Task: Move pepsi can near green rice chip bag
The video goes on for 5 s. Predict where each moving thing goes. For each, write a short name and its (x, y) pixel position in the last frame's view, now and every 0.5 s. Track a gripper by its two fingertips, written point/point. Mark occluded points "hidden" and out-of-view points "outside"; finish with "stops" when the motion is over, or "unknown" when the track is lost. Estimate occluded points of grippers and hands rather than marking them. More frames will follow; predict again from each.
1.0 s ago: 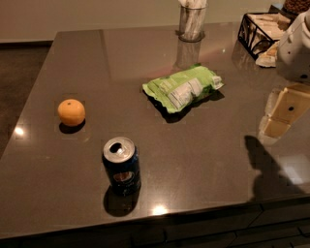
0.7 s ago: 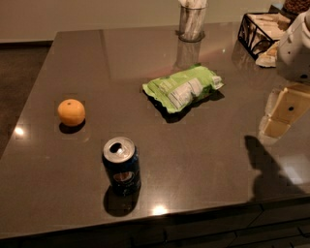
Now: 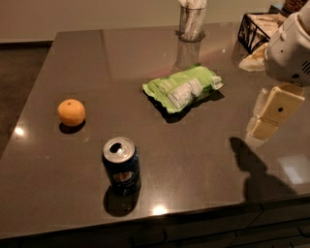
blue pepsi can: (122, 166) (122, 166) (122, 166) (122, 166) (122, 166) (122, 166) (122, 166) (126, 160) (139, 143) (162, 123) (185, 104)
robot gripper: (252, 142)/(241, 65) (222, 159)/(209, 78) (188, 175)/(175, 87) (154, 187)/(144, 94) (137, 193)/(128, 104) (129, 196)/(121, 116) (121, 199)/(114, 127) (117, 175)/(115, 135) (130, 152)/(130, 118) (151, 129)/(155, 100) (173, 106)/(180, 81)

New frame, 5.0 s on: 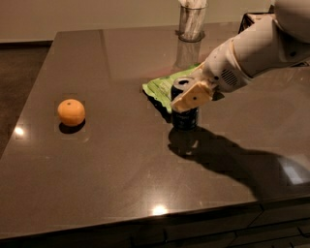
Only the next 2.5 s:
blue pepsi can: (185, 104) (195, 97) (202, 97) stops
robot gripper: (173, 106)/(180, 81) (184, 99)/(192, 77) (191, 97)/(198, 77) (194, 97)/(201, 78) (193, 97)/(201, 78) (188, 104)/(212, 70)

